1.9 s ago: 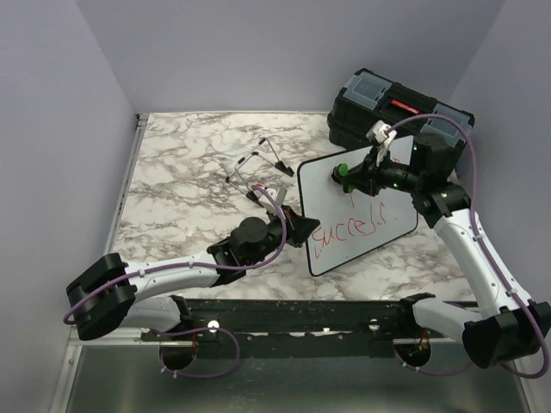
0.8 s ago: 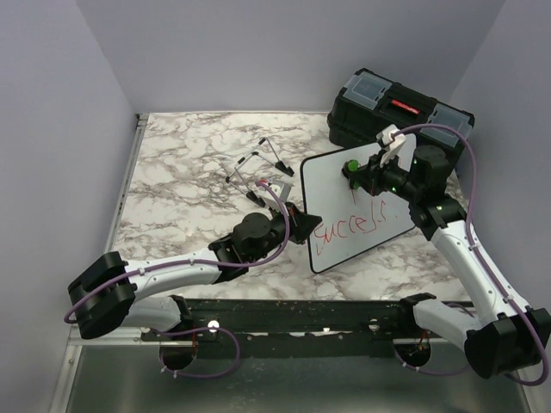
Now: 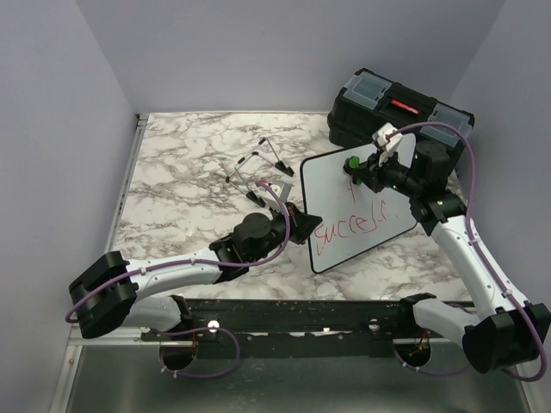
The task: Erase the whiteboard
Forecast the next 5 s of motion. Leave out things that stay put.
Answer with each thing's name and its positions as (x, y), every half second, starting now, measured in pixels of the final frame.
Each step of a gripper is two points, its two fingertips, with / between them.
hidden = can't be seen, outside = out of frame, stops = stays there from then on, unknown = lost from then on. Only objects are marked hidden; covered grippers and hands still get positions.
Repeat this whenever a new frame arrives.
green and black eraser: (352, 169) (349, 174) (344, 193) (344, 200) (345, 194) (348, 198) (353, 200) (353, 198) (350, 177) (358, 178) (358, 176)
robot's right gripper: (351, 170)/(353, 168) (350, 173)/(351, 171) (346, 193)/(347, 191) (343, 193)/(344, 192) (351, 190)/(352, 189) (347, 201)/(348, 199) (355, 193)/(356, 191) (352, 209)/(353, 207) (350, 176)/(352, 174) (358, 178)/(360, 177) (356, 180)/(358, 179)

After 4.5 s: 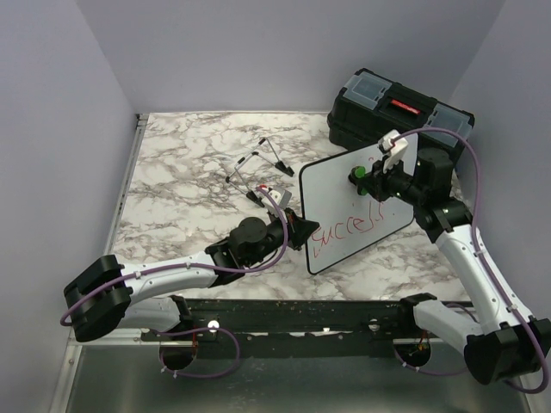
green and black eraser: (358, 178) (358, 176) (358, 173) (353, 176) (349, 180) (349, 181) (352, 182) (350, 186) (358, 173) (361, 175) (353, 190)
robot's right gripper: (358, 179)/(360, 178) (357, 180)/(358, 179) (351, 179)/(352, 178) (347, 188)/(348, 186) (353, 173)/(354, 172) (357, 172)/(358, 171) (361, 167)/(363, 165) (351, 183)/(352, 182) (356, 178)/(358, 176) (362, 173)/(364, 172) (353, 189)/(355, 188)

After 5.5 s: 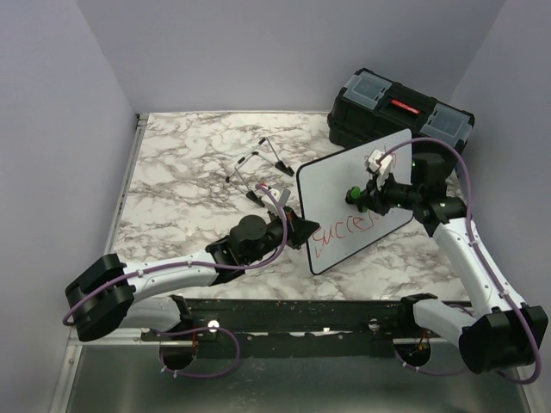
green and black eraser: (355, 198) (366, 206) (356, 212) (359, 186) (362, 161) (334, 187) (332, 186) (374, 164) (367, 174) (368, 173) (372, 165)
robot's right gripper: (355, 199)/(356, 197) (367, 205)/(368, 203) (357, 211)/(358, 209) (343, 185)/(344, 183) (364, 159)/(365, 159) (334, 188)/(335, 186) (334, 185)/(335, 183) (375, 163)/(377, 162) (363, 179)/(364, 178) (364, 182)/(366, 181) (376, 162)/(378, 161)

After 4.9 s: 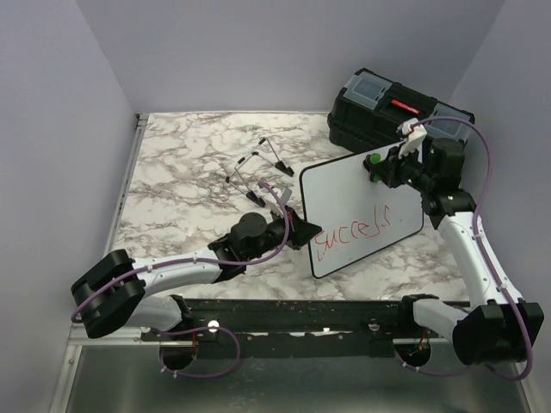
green and black eraser: (372, 165) (372, 163) (371, 163) (369, 167) (363, 176) (359, 185) (362, 184) (364, 177) (366, 170) (362, 181) (365, 179)
robot's right gripper: (373, 165)/(375, 164) (359, 183)/(360, 182) (372, 161)/(374, 160) (358, 171)/(359, 170) (359, 190)/(360, 188) (368, 167)/(369, 166) (357, 188)/(358, 187) (367, 176)/(369, 175) (362, 177)/(363, 176) (364, 182)/(365, 181) (371, 167)/(373, 166)

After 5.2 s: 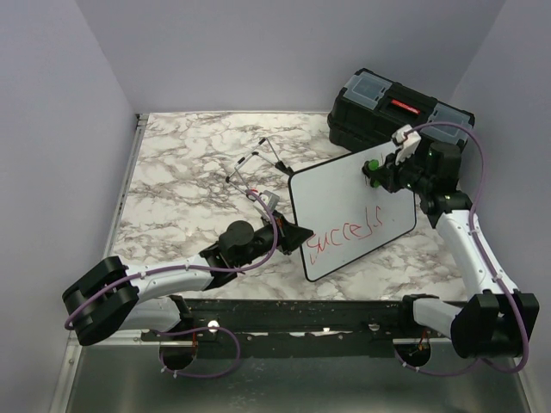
green and black eraser: (371, 171) (360, 190) (359, 198) (365, 173) (357, 195) (366, 169) (356, 189) (363, 168) (357, 181) (364, 165) (330, 174)
robot's right gripper: (371, 172)/(372, 171) (366, 178)/(367, 177) (360, 197)/(361, 195) (366, 172)/(367, 171) (358, 195)/(359, 194) (367, 170)/(369, 169) (356, 188)/(357, 187) (365, 173)/(366, 172) (358, 175)/(359, 174) (369, 163)/(371, 162) (320, 182)/(321, 180)

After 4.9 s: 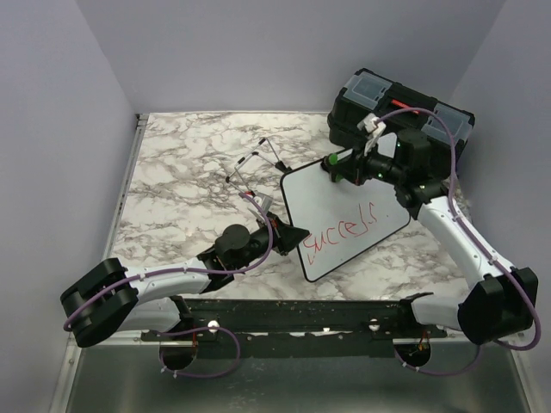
green and black eraser: (331, 166) (325, 206) (339, 172) (361, 169) (358, 173) (366, 158) (356, 186) (368, 164) (367, 172) (366, 179) (362, 166)
robot's right gripper: (330, 167)/(331, 166) (329, 204)/(330, 202) (346, 167)/(347, 166) (360, 176)/(361, 175) (356, 183)/(357, 182) (367, 157)/(368, 157) (356, 185)/(357, 184) (368, 164)/(370, 163) (358, 182)/(359, 181) (370, 168)/(372, 167) (358, 171)/(359, 170)

